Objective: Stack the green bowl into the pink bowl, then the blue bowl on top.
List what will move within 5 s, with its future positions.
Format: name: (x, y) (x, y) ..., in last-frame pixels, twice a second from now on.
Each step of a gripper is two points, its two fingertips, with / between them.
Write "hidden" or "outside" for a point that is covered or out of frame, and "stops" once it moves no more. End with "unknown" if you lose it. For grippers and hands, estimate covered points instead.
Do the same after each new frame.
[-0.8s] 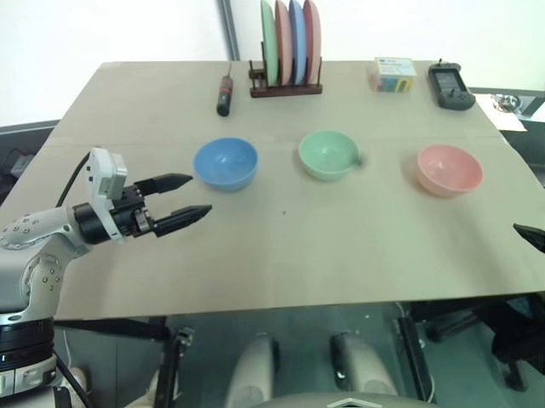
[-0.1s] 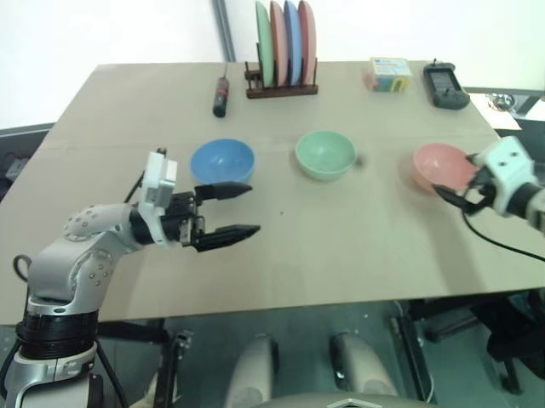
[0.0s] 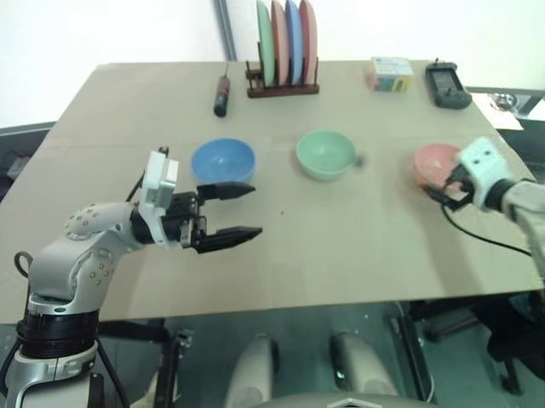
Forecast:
pink bowl: (445, 169) (409, 183) (373, 197) (352, 205) (355, 205) (359, 206) (356, 205) (356, 205) (354, 205) (350, 204) (346, 204)
green bowl: (327, 155) (327, 155) (327, 155) (328, 155) (332, 154) (336, 154) (333, 154) (334, 152) (336, 150) (341, 171) (345, 193)
left gripper: (256, 189)/(263, 229) (253, 187)/(262, 227) (249, 186)/(262, 224) (251, 182)/(264, 218) (274, 164)/(283, 199) (297, 146)/(301, 180) (320, 146)/(318, 178) (329, 156)/(325, 173) (322, 159)/(320, 170) (304, 154)/(305, 174) (286, 149)/(290, 179)
right gripper: (421, 186)/(452, 165) (384, 210)/(411, 187) (347, 233)/(370, 209) (329, 248)/(355, 211) (358, 227)/(388, 189) (387, 205)/(421, 166) (425, 194)/(474, 156) (429, 193)/(479, 155) (419, 197)/(465, 159) (411, 207)/(454, 166) (403, 216)/(442, 172)

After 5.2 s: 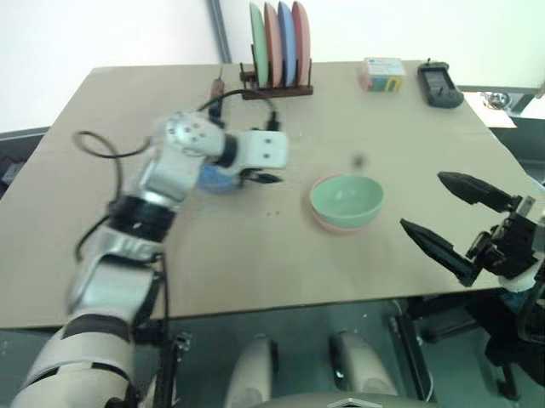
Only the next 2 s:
pink bowl: (345, 204) (352, 205) (357, 205) stops
green bowl: (347, 201) (355, 203) (359, 203) stops
blue bowl: (216, 167) (226, 164) (244, 161) (298, 159) (353, 156)
left gripper: (279, 147)/(284, 180) (256, 154)/(255, 183) (248, 171)/(246, 181) (290, 178)/(290, 186) (331, 185)/(333, 191)
right gripper: (400, 219)/(438, 175) (382, 217)/(407, 170) (378, 217)/(399, 171) (412, 236)/(443, 193) (445, 255)/(488, 216)

